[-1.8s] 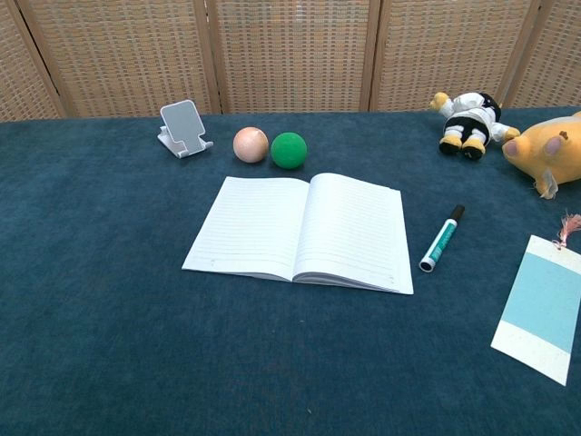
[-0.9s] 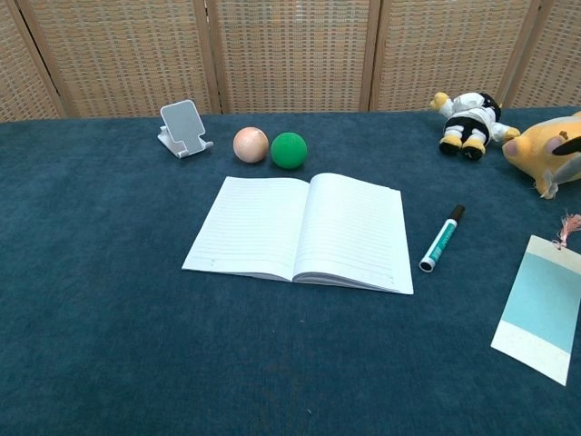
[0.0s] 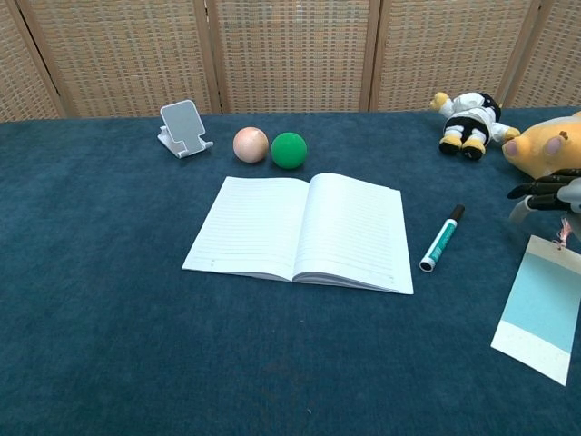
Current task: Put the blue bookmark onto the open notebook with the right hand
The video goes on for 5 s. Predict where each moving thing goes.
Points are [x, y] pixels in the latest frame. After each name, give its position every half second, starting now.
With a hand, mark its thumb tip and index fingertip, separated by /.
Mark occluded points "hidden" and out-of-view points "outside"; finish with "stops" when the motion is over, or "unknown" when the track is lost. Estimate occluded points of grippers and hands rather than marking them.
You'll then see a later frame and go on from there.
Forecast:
blue bookmark with pink tassel: [544, 304] [544, 304] [566, 306] [579, 311] stops
five-fingered robot hand: [570, 219]/[513, 220] [573, 241]/[520, 242] [579, 253]/[565, 244] outside [579, 233]/[567, 213] [579, 258]/[551, 246] [579, 279]/[541, 271] [579, 291]/[541, 280] [579, 299]/[539, 286] [579, 307]/[538, 293] [579, 309]/[538, 297]

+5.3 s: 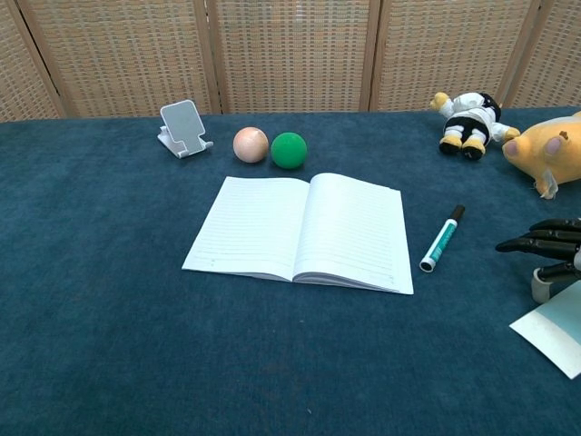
blue bookmark with pink tassel: [579, 312] [579, 298] [563, 239] [472, 142] [360, 139] [306, 178] [275, 200] [256, 212] [250, 219] stops
five-fingered robot hand: [579, 310]/[542, 301] [579, 298]/[543, 289] [572, 252]/[524, 231] [494, 170]/[430, 140] [382, 157]/[322, 144] [331, 188]/[274, 185] [300, 206]/[245, 208] [287, 209]/[219, 216] [283, 197]/[203, 206] [270, 186]/[213, 187] [277, 200]/[236, 208]

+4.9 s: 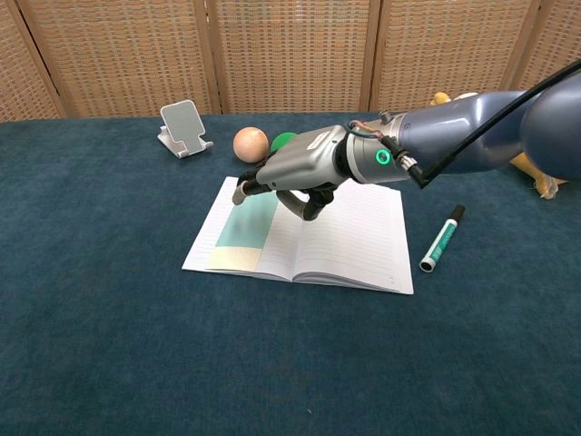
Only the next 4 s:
blue bookmark with pink tassel: [248, 220] [250, 220] [264, 220] [281, 223] [285, 225] [289, 226] stops
open lined notebook: [302, 233] [302, 233] [303, 233] [306, 233] [313, 234] stops
five-fingered robot hand: [278, 193]/[236, 203] [277, 221]/[238, 227] [299, 225]/[255, 229] [320, 232]/[272, 232] [322, 236]/[274, 234] [324, 240]/[277, 235] [326, 242]/[279, 235] [316, 225]/[271, 222] [343, 158]/[294, 154]

